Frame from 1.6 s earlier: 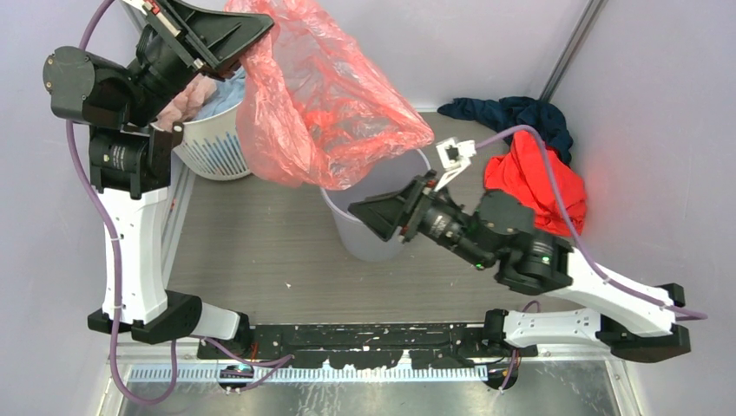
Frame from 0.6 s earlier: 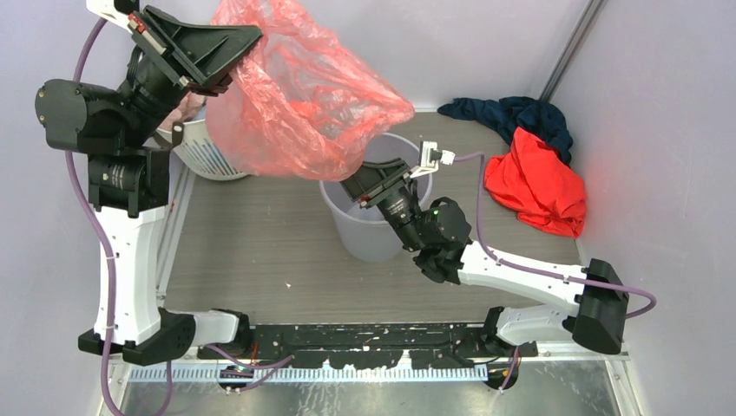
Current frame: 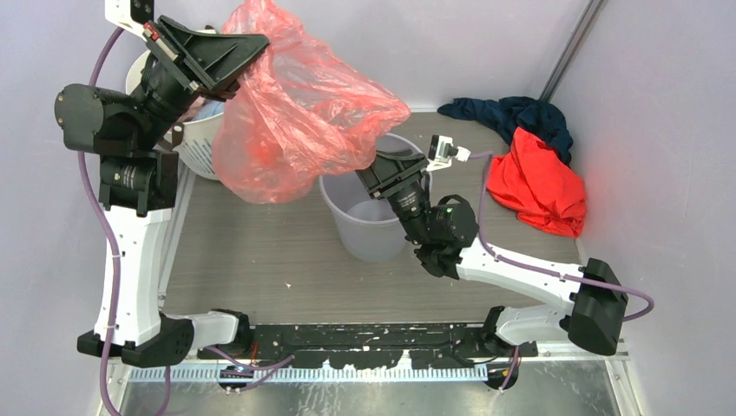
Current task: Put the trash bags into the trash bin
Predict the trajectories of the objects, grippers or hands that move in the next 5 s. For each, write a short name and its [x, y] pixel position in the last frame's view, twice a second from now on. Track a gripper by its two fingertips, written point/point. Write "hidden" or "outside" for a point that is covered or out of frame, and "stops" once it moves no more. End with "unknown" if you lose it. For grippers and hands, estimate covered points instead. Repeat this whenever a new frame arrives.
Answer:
red plastic trash bag: [296, 109] [315, 109] [335, 111] [362, 125] [357, 139] [319, 147] [306, 166] [289, 164] [301, 170] [312, 156] [289, 173]
robot's left gripper: [267, 35]/[266, 35] [265, 45]/[265, 45] [271, 66]/[271, 65] [288, 86]/[287, 86] [294, 96]/[294, 96] [292, 106]/[291, 106] [292, 105]/[292, 104] [281, 91]/[281, 91] [295, 94]/[294, 93] [299, 105]/[298, 104] [289, 129]/[288, 129]
robot's right gripper: [345, 143]/[343, 141] [346, 135]/[346, 133] [383, 117]/[384, 115] [418, 109]/[418, 108] [389, 131]/[401, 132] [373, 130]/[378, 130] [411, 119]/[421, 117] [396, 156]/[419, 152] [375, 199]/[393, 202] [366, 206]/[376, 215] [341, 192]/[357, 201]

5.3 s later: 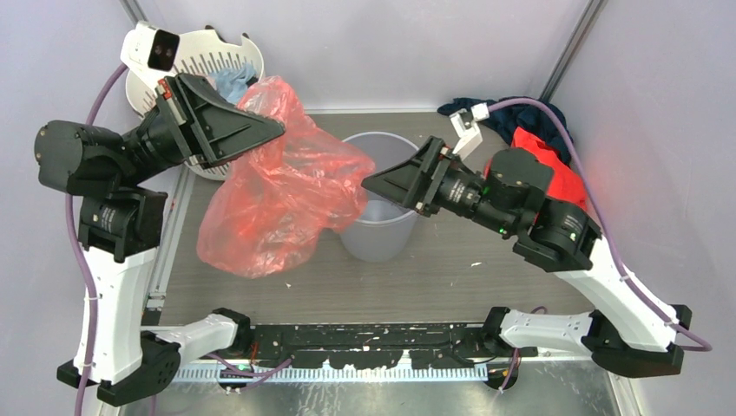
red plastic trash bag: [279, 186] [279, 193] [295, 139] [311, 123] [315, 129] [316, 116] [315, 103] [311, 104] [308, 111] [297, 123] [309, 121]
robot's left gripper: [284, 123]/[283, 123] [287, 79]/[286, 79] [283, 56]/[282, 56] [288, 39]/[288, 39] [285, 30]/[284, 30] [295, 11]/[295, 11] outside [300, 0]/outside [283, 14]/[282, 14] [273, 36]/[272, 35] [266, 62]/[265, 62]
robot's right gripper: [364, 180]/[379, 186] [387, 185]/[393, 197] [427, 177]/[416, 189] [362, 166]/[346, 182] [376, 157]/[350, 165] [378, 166]/[354, 174] [367, 181]/[345, 188] [392, 167]/[367, 170] [398, 155]/[372, 160] [377, 135]/[352, 141] [400, 131]/[381, 135]

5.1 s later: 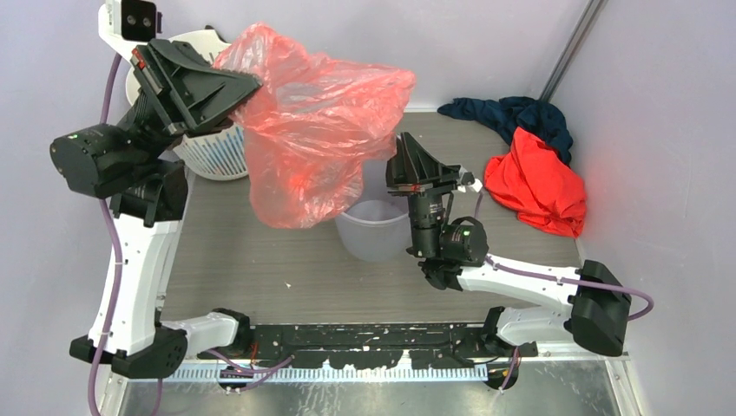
red plastic trash bag: [313, 121] [289, 166] [272, 170] [293, 134] [315, 103] [326, 107] [329, 104] [317, 116] [323, 118] [330, 120] [343, 125]
robot's left gripper: [258, 75]/[257, 75] [268, 92]/[267, 92] [281, 51]/[281, 51] [303, 23]/[302, 23] [306, 22]/[306, 22] [307, 29]/[306, 29] [290, 33]/[290, 33] [282, 35]/[281, 35] [283, 41]/[283, 41] [284, 50]/[283, 50] [285, 68]/[284, 67]
robot's right gripper: [405, 131]/[394, 133] [431, 114]/[402, 117] [459, 140]/[421, 144] [408, 140]/[376, 152] [386, 136]/[356, 149] [384, 126]/[354, 137] [387, 128]/[364, 137] [392, 127]/[370, 135] [394, 120]/[367, 129] [399, 123]/[375, 130] [417, 121]/[395, 125]

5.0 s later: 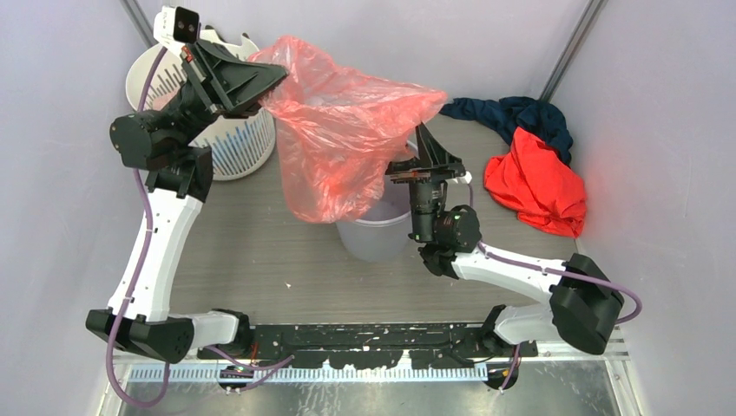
red plastic trash bag: [342, 125] [356, 129] [368, 131] [409, 86] [351, 66] [360, 64] [362, 76] [354, 65] [361, 37] [363, 34] [355, 49]
robot's left gripper: [285, 66]/[284, 66] [290, 81]/[289, 81] [301, 98]/[301, 98] [313, 62]/[313, 62] [322, 3]/[322, 3] [274, 23]/[274, 23] [313, 18]/[313, 18] [302, 3]/[301, 2] outside outside [295, 17]/[294, 17]
robot's right gripper: [417, 121]/[393, 125] [447, 126]/[426, 128] [447, 94]/[446, 94] [458, 75]/[458, 75] [381, 80]/[381, 81] [473, 67]/[473, 67] [389, 67]/[389, 67] [414, 21]/[414, 22] outside outside [402, 22]/[402, 22]

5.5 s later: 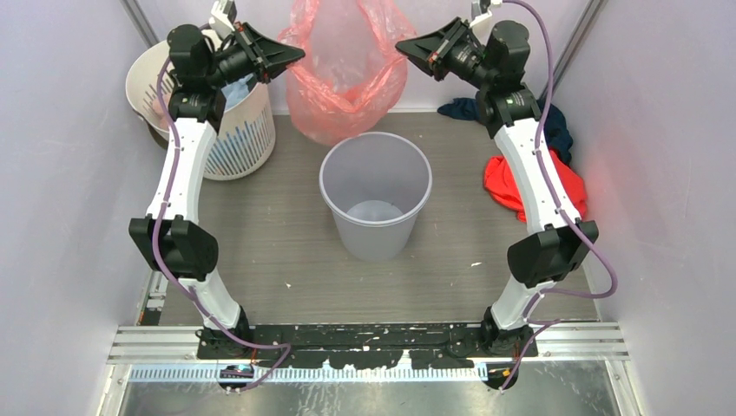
red plastic trash bag: [346, 63] [346, 47] [345, 31] [345, 21] [342, 50] [331, 92] [347, 9] [347, 7] [325, 23] [310, 65] [336, 52]
robot's left gripper: [304, 52]/[304, 52] [302, 22]/[302, 22] outside [288, 4]/[288, 3] [299, 34]/[299, 33] [313, 53]/[313, 53] outside outside outside [295, 40]/[295, 39] outside
robot's right gripper: [396, 47]/[396, 47] [386, 39]/[386, 39] outside [403, 1]/[403, 1] [389, 36]/[389, 36] [380, 65]/[380, 65] outside outside outside [390, 38]/[390, 38] outside

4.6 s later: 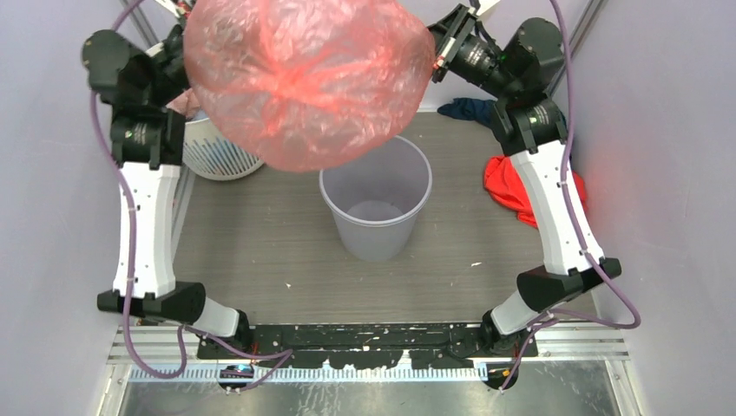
red plastic trash bag: [306, 76] [346, 43] [335, 60] [317, 89] [334, 97] [354, 82] [363, 76] [368, 86] [374, 105] [379, 121] [379, 123]
robot's left gripper: [283, 34]/[283, 34] [307, 15]/[307, 15] [300, 47]/[300, 46] [297, 34]/[297, 33] [299, 34]/[299, 34] [298, 32]/[298, 32] [299, 36]/[299, 35] [338, 74]/[338, 74] [350, 96]/[350, 95] [346, 96]/[346, 96] [359, 90]/[359, 90]
robot's right gripper: [386, 42]/[386, 42] [412, 4]/[412, 4] [413, 55]/[413, 55] [419, 44]/[419, 44] [417, 47]/[417, 47] [419, 42]/[419, 43] [425, 39]/[425, 39] [437, 55]/[437, 55] [434, 74]/[434, 74] [430, 59]/[430, 59] [427, 68]/[427, 68]

